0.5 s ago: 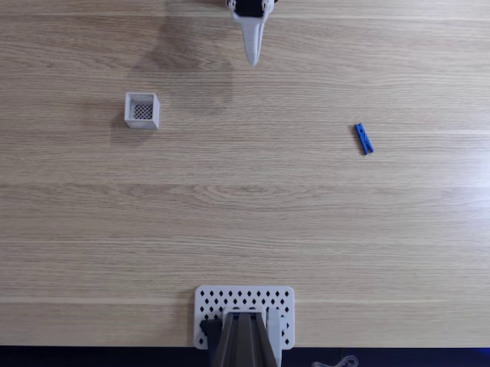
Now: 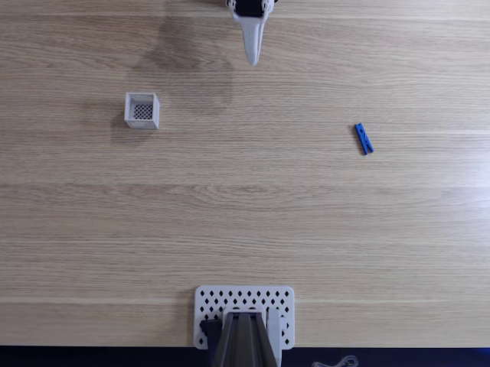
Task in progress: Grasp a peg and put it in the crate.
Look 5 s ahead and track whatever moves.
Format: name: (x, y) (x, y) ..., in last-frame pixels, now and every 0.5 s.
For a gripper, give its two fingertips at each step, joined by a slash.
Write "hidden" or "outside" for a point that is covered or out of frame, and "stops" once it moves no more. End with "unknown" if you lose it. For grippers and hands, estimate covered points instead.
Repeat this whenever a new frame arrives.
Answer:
blue clothes peg: (364, 139) (364, 139) (364, 139) (364, 139) (364, 139) (364, 139) (364, 139) (364, 139) (364, 139) (364, 139) (351, 136)
gripper: (256, 64)/(256, 64) (256, 64)/(256, 64) (256, 64)/(256, 64) (259, 59)/(259, 59) (262, 84)/(262, 84) (309, 84)/(309, 84) (346, 102)/(346, 102) (351, 117)/(363, 110) (355, 127)/(371, 119) (358, 137)/(374, 129) (355, 130)/(358, 129)

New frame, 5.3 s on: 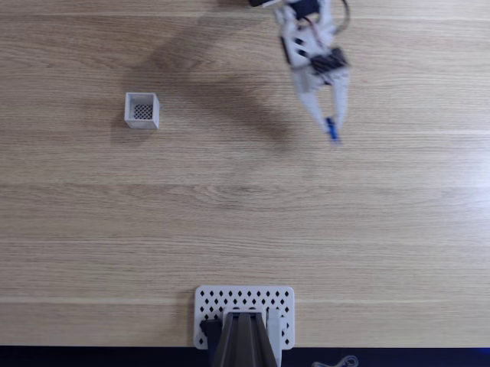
blue clothes peg: (333, 131) (216, 104) (139, 94) (126, 105) (123, 107) (133, 109) (141, 112) stops
gripper: (328, 128)/(332, 127) (183, 94)/(187, 95) (152, 92)/(155, 94) (127, 103)/(130, 105) (130, 101)/(134, 103) (136, 102)/(142, 106) (149, 109)/(149, 109) (235, 98)/(235, 98) (258, 69)/(258, 69) (257, 67)/(257, 67) (256, 64)/(256, 64)

